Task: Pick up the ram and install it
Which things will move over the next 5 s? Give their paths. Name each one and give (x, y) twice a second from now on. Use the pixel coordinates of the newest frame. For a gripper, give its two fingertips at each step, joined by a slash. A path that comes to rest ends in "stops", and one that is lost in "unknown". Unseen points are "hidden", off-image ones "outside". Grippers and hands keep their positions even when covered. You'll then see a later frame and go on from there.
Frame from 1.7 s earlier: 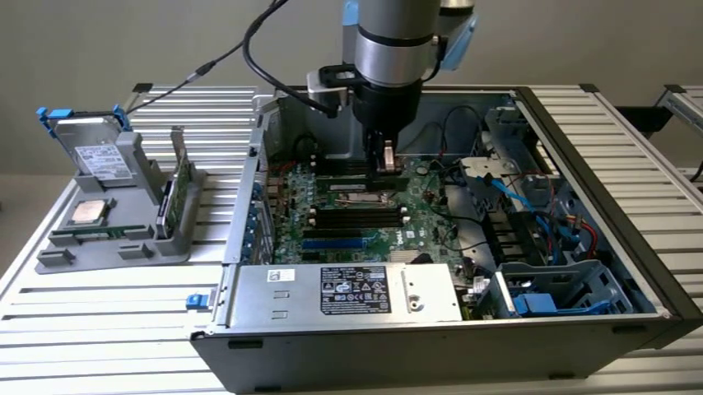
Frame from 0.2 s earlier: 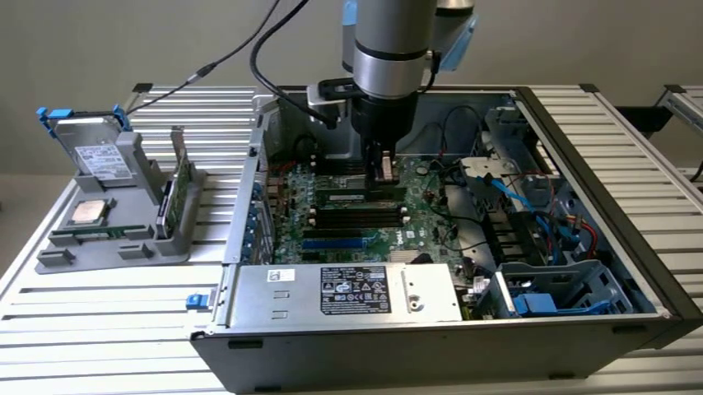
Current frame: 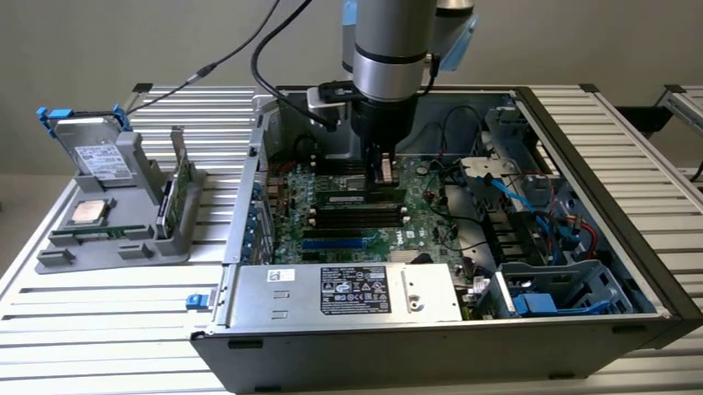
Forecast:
gripper: (371, 196)/(372, 198) (371, 201)/(371, 202) (370, 204)/(371, 206) (370, 207)/(370, 209) stops

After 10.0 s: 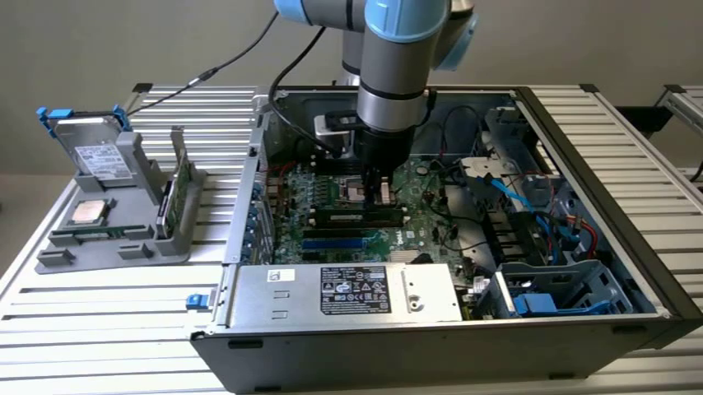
gripper: (369, 216)/(370, 217) (369, 216)/(370, 218) (368, 214)/(370, 220) (367, 208)/(371, 225) (365, 205)/(370, 225) (363, 201)/(368, 221) stops

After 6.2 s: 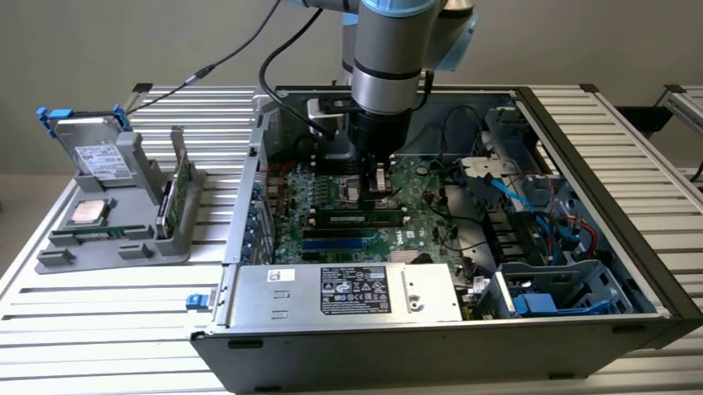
gripper: (365, 206)/(365, 206) (365, 206)/(365, 206) (365, 206)/(365, 206) (368, 206)/(368, 206) (378, 205)/(378, 205) stops

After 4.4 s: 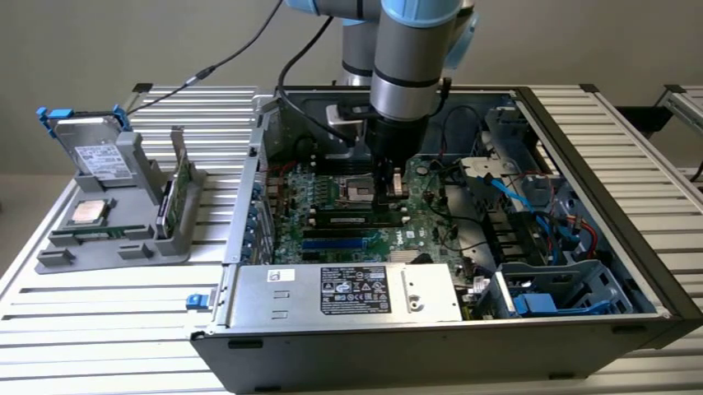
gripper: (379, 209)/(380, 210) (379, 210)/(379, 210) (379, 209)/(379, 210) (374, 209)/(374, 210) (369, 209)/(369, 210) (364, 208)/(364, 209) (357, 208)/(357, 208) (349, 208)/(349, 208) stops

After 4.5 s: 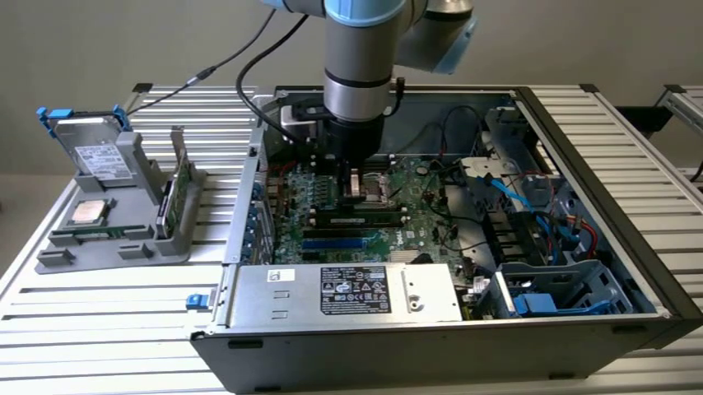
gripper: (344, 210)/(344, 210) (344, 211)/(344, 211) (344, 206)/(344, 206) (346, 203)/(346, 203) (352, 202)/(352, 202) (361, 202)/(361, 203) (371, 203)/(371, 203) stops

